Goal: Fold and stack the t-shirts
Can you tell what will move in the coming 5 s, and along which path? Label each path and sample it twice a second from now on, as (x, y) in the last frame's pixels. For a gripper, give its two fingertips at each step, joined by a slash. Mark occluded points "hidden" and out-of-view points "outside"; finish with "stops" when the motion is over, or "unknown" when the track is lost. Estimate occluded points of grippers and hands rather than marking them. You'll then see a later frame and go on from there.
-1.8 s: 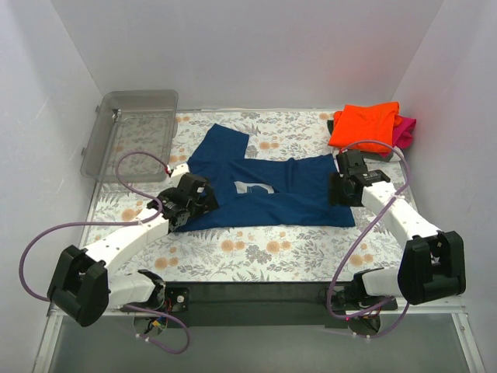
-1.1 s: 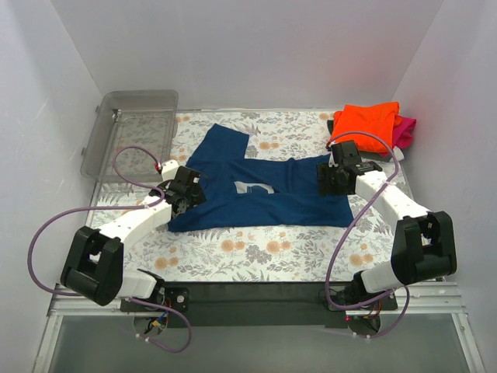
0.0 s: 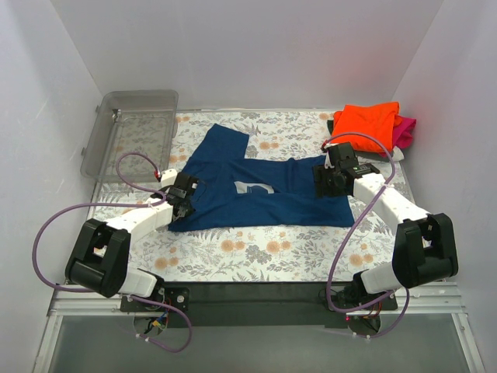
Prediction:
robot's left gripper: (180, 213)/(183, 212) (181, 211)/(181, 211) (180, 208)/(180, 208) (177, 208)/(184, 204) (184, 189)/(194, 185) (221, 141)/(237, 138) (230, 133)/(245, 132) (221, 128)/(236, 126) (226, 126)/(234, 125) (228, 126)/(228, 126) (224, 132)/(224, 132)
robot's right gripper: (318, 194)/(332, 193) (318, 195)/(332, 193) (317, 196)/(332, 195) (317, 199)/(331, 197) (316, 196)/(330, 194) (314, 189)/(328, 188) (313, 185)/(327, 183) (309, 187)/(323, 185) stops

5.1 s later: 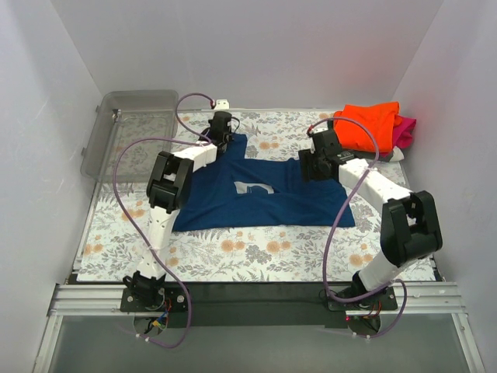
robot's left gripper: (223, 131)/(223, 131) (207, 129)/(207, 129) (206, 126)/(206, 126) (205, 125)/(205, 125) (194, 123)/(194, 123) (194, 122)/(194, 122) (194, 122)/(194, 122) (197, 123)/(197, 123) (194, 124)/(194, 124) (196, 152)/(196, 152) (196, 173)/(196, 173)
robot's right gripper: (305, 177)/(320, 175) (306, 156)/(321, 156) (320, 154)/(334, 155) (321, 155)/(334, 156) (318, 155)/(331, 156) (319, 154)/(330, 155) (324, 153)/(328, 154) (324, 158)/(324, 158) (331, 165)/(331, 165) (334, 180)/(334, 180) (339, 185)/(339, 185)

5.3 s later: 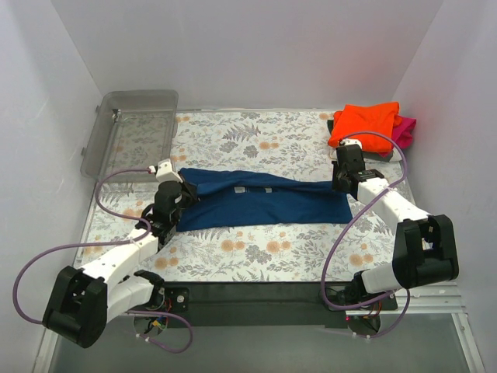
robot's left gripper: (195, 186)/(195, 186) (195, 198)/(204, 196) (200, 195)/(212, 192) (205, 188)/(218, 185) (202, 194)/(212, 191) (207, 192)/(207, 192) (212, 195)/(212, 195) (222, 221)/(231, 221) (220, 207)/(238, 207) (203, 195)/(221, 190) (200, 198)/(218, 192)
robot's right gripper: (340, 185)/(340, 185) (338, 185)/(344, 185) (332, 183)/(346, 184) (320, 183)/(333, 183) (317, 183)/(330, 183) (315, 184)/(328, 183) (313, 184)/(326, 183) (309, 186)/(322, 184) (313, 184)/(327, 183) (333, 180)/(349, 181) (335, 190)/(345, 191)

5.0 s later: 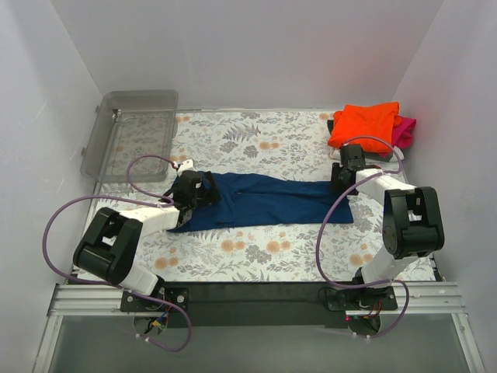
navy blue t-shirt: (257, 202) (257, 199) (256, 196) (256, 196) (256, 194) (258, 190) (260, 187) stops
robot's left gripper: (200, 198)/(218, 192) (196, 196)/(213, 189) (196, 195)/(212, 188) (193, 192)/(211, 186) (198, 193)/(215, 186) (206, 172)/(223, 165) (212, 151)/(229, 146) (219, 141)/(236, 136) (219, 143)/(236, 140) (214, 150)/(232, 146) (218, 151)/(236, 147)
robot's right gripper: (335, 191)/(344, 192) (341, 189)/(341, 189) (341, 182)/(342, 182) (340, 171)/(351, 172) (323, 183)/(335, 184) (319, 191)/(331, 191) (306, 212)/(319, 212) (285, 237)/(297, 235) (276, 207)/(293, 201) (283, 201)/(299, 196) (283, 214)/(297, 208)

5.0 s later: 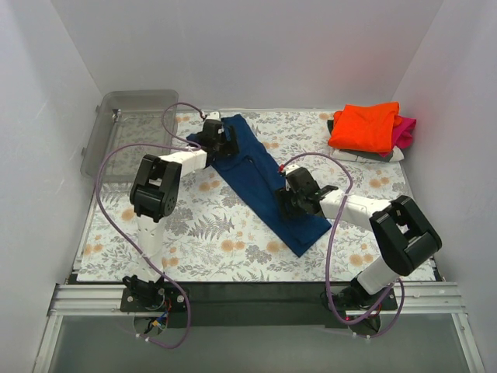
robot's left gripper: (219, 150)/(236, 147) (237, 138)/(254, 136) (252, 136)/(268, 136) (253, 130)/(270, 131) (234, 151)/(252, 151) (222, 221)/(238, 219) (225, 248)/(241, 244) (230, 254)/(246, 251) (230, 256)/(246, 253) (232, 256)/(248, 252) (237, 256)/(251, 252)
robot's right gripper: (283, 214)/(297, 208) (266, 228)/(278, 223) (262, 235)/(274, 231) (265, 225)/(279, 219) (279, 232)/(296, 226) (283, 248)/(300, 243) (281, 253)/(294, 250) (281, 254)/(289, 252) (284, 255)/(286, 255) (286, 258)/(289, 257) (288, 258)/(292, 257)

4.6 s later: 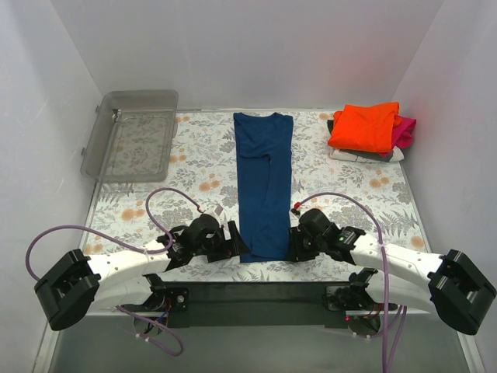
navy blue t-shirt: (264, 186) (264, 186) (264, 186) (264, 186) (264, 190) (263, 194) (263, 186) (263, 176) (262, 171) (262, 169) (262, 167)
robot's left gripper: (233, 255)/(249, 251) (239, 257)/(251, 253) (243, 260)/(249, 258) (248, 258)/(248, 258) (250, 265)/(250, 265) (240, 272)/(240, 272) (243, 236)/(243, 236) (243, 194)/(243, 194) (245, 176)/(245, 176) (245, 168)/(245, 168) (232, 160)/(244, 157)
robot's right gripper: (286, 258)/(290, 257) (288, 258)/(292, 257) (288, 258)/(291, 257) (289, 257)/(289, 257) (289, 264)/(289, 264) (288, 263)/(288, 263) (285, 238)/(285, 238) (281, 198)/(281, 198) (280, 174)/(280, 174) (281, 170)/(281, 170) (282, 164)/(292, 161)

